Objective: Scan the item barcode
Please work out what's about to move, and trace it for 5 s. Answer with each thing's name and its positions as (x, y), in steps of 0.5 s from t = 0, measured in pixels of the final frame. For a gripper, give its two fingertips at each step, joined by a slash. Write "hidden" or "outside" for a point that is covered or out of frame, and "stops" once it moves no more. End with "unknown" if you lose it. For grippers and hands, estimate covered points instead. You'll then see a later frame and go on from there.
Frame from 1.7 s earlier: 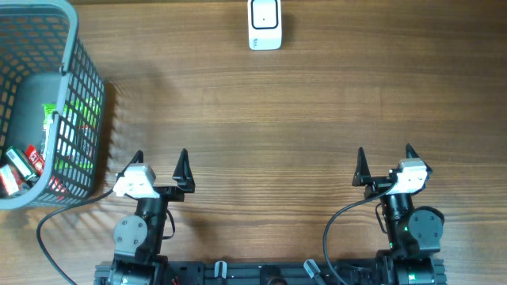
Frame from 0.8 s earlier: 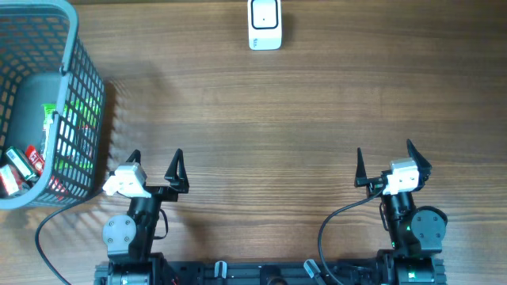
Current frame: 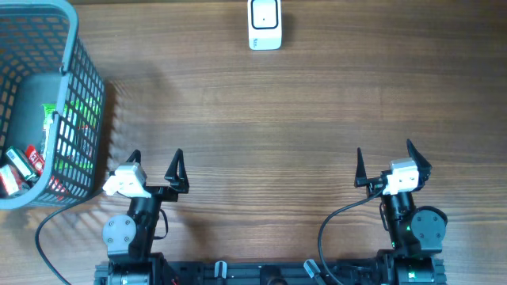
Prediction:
left gripper: (137, 150)/(180, 148) (138, 149)/(181, 149) (140, 149)/(183, 149) (134, 150)/(179, 147) (115, 38)/(145, 38) (86, 32)/(110, 39) (52, 57)/(75, 72) (30, 84)/(49, 107) (49, 111)/(57, 141) (50, 111)/(59, 140) (54, 118)/(59, 141)

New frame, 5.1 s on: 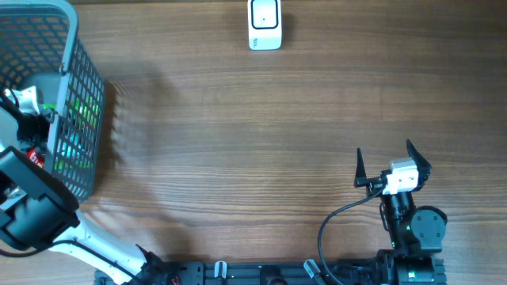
green snack bag: (70, 135) (70, 135) (14, 73) (48, 56) (172, 88) (257, 117) (270, 132) (272, 140) stops
light teal packet: (60, 139) (60, 136) (11, 86) (27, 75) (149, 87) (247, 104) (267, 120) (256, 133) (233, 130) (224, 127) (226, 126)
left gripper: (55, 120)/(59, 141) (57, 128)/(59, 139) (10, 78)/(10, 93) (27, 63)/(34, 88) (155, 73)/(162, 91) (254, 92)/(255, 107) (273, 109)/(273, 122) (245, 117)/(285, 115) (222, 110)/(257, 108) (211, 123)/(233, 108) (214, 132)/(228, 113)

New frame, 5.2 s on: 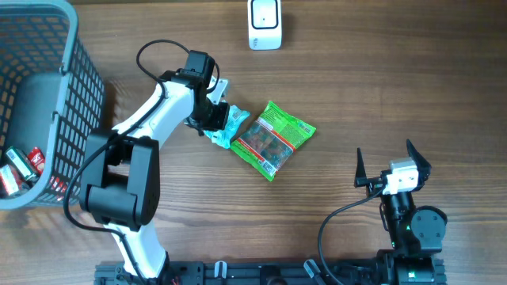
light teal packet: (227, 126) (255, 109) (282, 139) (281, 140) (278, 143) (276, 143) (276, 143) (275, 143) (275, 142) (275, 142) (281, 142)
left gripper: (217, 130)/(227, 116) (243, 117)/(248, 101) (274, 140)/(283, 127) (272, 133)/(288, 122) (276, 147)/(290, 138) (278, 140)/(293, 133) (281, 145)/(296, 139) (272, 143)/(284, 136) (263, 153)/(275, 146) (236, 132)/(242, 119) (242, 152)/(249, 141)

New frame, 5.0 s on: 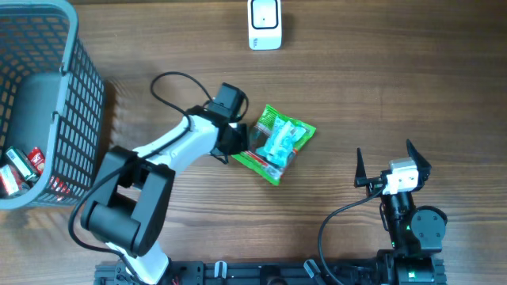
green snack bag: (273, 144) (294, 146) stops
light teal packet: (281, 142) (302, 140) stops
left gripper: (242, 152)/(249, 141) (269, 167)/(275, 154) (220, 127)/(220, 108) (141, 111)/(132, 84) (48, 79)/(17, 55) (22, 142)/(17, 119) (17, 169)/(29, 144) (19, 169)/(34, 145) (21, 167)/(39, 142) (25, 179)/(41, 154) (27, 179)/(40, 157)

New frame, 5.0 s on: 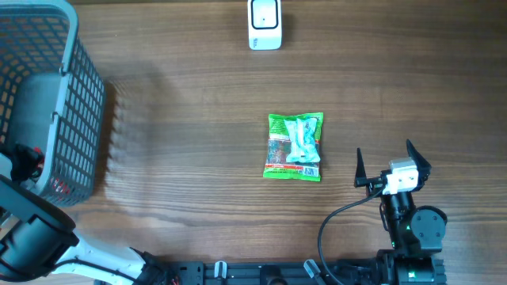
small dark green box: hidden hidden (21, 165) (22, 165) hidden (24, 167) hidden (159, 92) (236, 133) (258, 144) (259, 144)
small red and white box: hidden hidden (16, 177) (17, 177) (18, 177) (18, 177) hidden (147, 93) (225, 132) (247, 142) (248, 142)
left gripper: (27, 179)/(40, 157) (10, 173)/(18, 150) (12, 170)/(23, 145) (25, 177)/(40, 152) (28, 180)/(38, 159) (23, 177)/(32, 158) (0, 114)/(6, 103) (121, 102)/(142, 98) (221, 136)/(246, 136) (240, 146)/(272, 146) (239, 134)/(269, 134)

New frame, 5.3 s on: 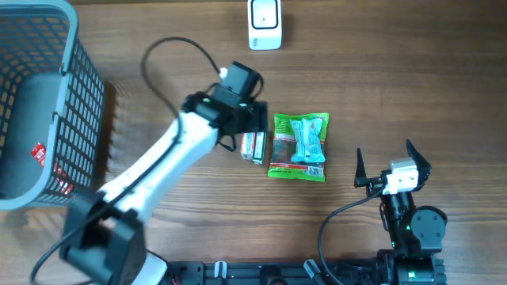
red stick sachet: (52, 169) (52, 169) (52, 169) (52, 169) (52, 169) (53, 168) (54, 165) (14, 110) (128, 85) (182, 124) (215, 146)
left gripper: (238, 126)/(265, 125) (91, 83)/(119, 99) (56, 102)/(80, 112) (49, 137)/(68, 134) (42, 171)/(55, 157) (45, 167)/(54, 159) (48, 164)/(52, 160) (13, 114)/(17, 107) (130, 96)/(129, 87) (184, 131)/(184, 122) (217, 153)/(217, 142)

